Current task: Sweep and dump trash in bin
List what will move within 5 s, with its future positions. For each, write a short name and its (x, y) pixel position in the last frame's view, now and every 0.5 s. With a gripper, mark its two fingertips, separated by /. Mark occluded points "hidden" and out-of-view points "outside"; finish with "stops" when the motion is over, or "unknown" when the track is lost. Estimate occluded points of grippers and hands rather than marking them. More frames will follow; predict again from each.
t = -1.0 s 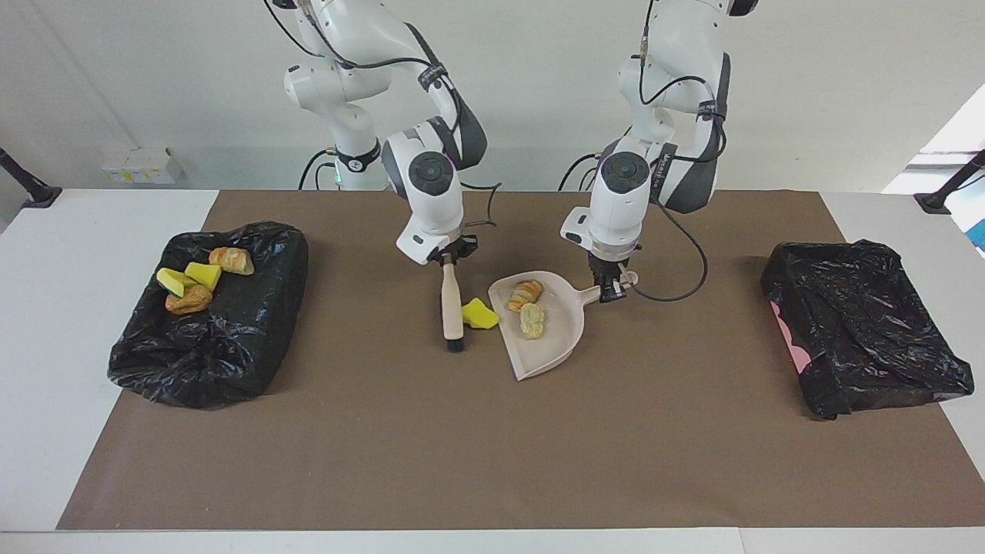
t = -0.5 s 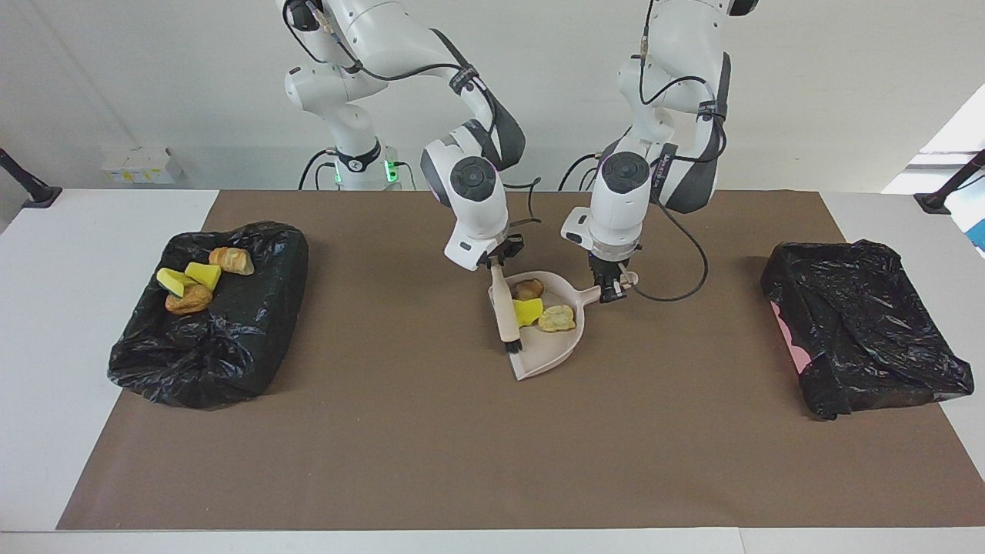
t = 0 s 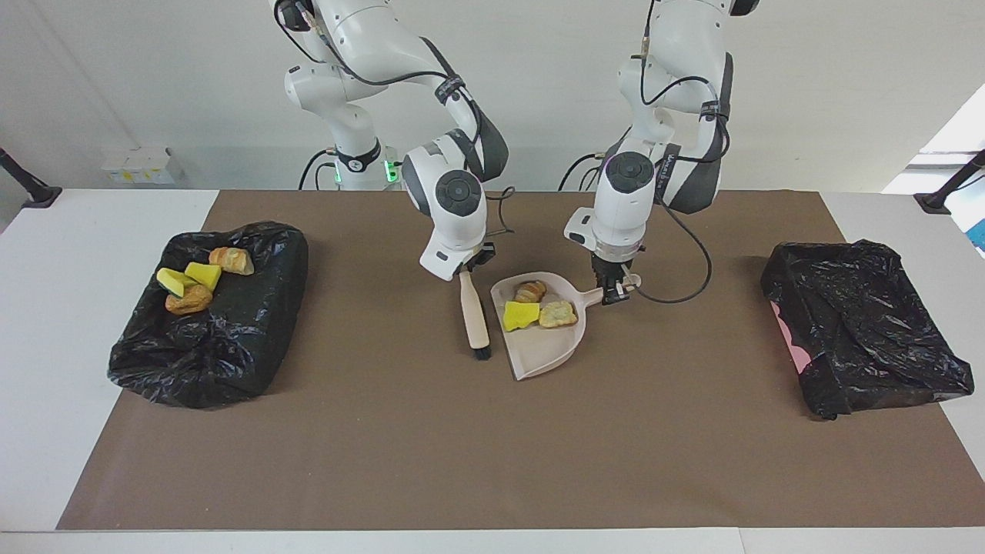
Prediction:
beige hand brush: (474, 311) (477, 298) (513, 264) (533, 243) stops
pale pink dustpan: (543, 320) (574, 324) (676, 317) (794, 302) (912, 279) (926, 277) (935, 271) (928, 271) (861, 295) (748, 333) (638, 369)
yellow wedge: (520, 314) (549, 320) (647, 315) (762, 303) (880, 284) (861, 297) (849, 307) (849, 312) hidden hidden (848, 312)
small golden croissant: (529, 291) (559, 296) (647, 289) (749, 277) (855, 261) (866, 264) (854, 277) (843, 285) hidden hidden (842, 285)
pale bread piece: (557, 314) (588, 318) (688, 307) (800, 288) (914, 261) (908, 260) (855, 277) (819, 291) hidden hidden (819, 291)
robot's left gripper: (601, 292)/(607, 303) (633, 297)/(638, 309) (718, 289)/(727, 300) (842, 252)/(857, 262) (951, 215)/(971, 222) outside outside outside (919, 229)/(938, 238) (764, 269)/(781, 275) (636, 297)/(652, 300)
robot's right gripper: (458, 271)/(468, 269) (465, 257)/(476, 256) (513, 222)/(523, 222) (522, 213)/(532, 212) (513, 211)/(539, 211) (467, 218)/(510, 218) (359, 244)/(409, 240) (257, 240)/(313, 238) (223, 207)/(280, 209) (227, 197)/(284, 198) (230, 197)/(287, 197)

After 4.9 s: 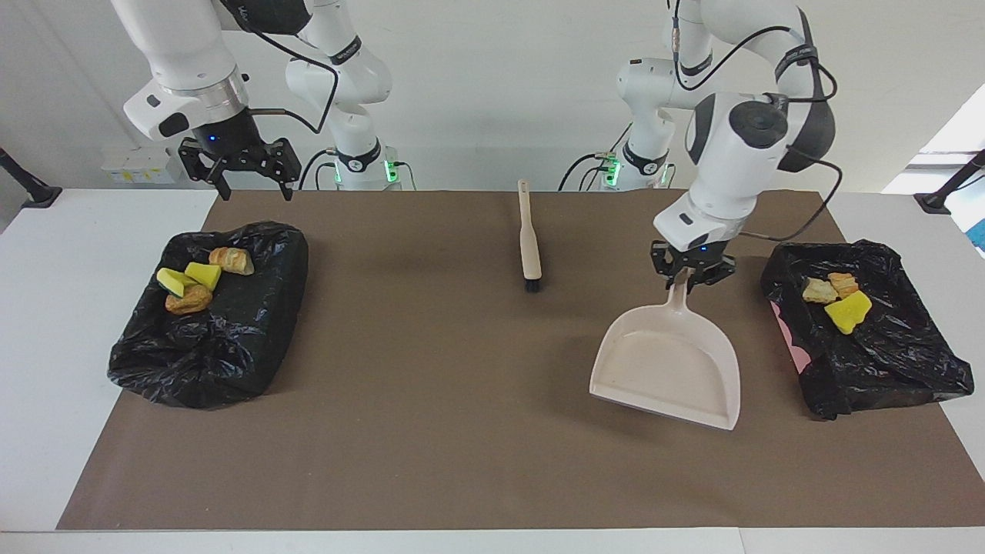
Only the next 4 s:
pale pink dustpan: (668, 360) (591, 384) (559, 397) (549, 397) stops
robot's left gripper: (673, 286)/(690, 290) (575, 317)/(590, 319) (548, 328)/(563, 329) (541, 331)/(556, 332) (532, 327)/(568, 330) (581, 306)/(628, 307) (695, 264)/(749, 268) (764, 215)/(822, 219) (790, 183)/(849, 187)

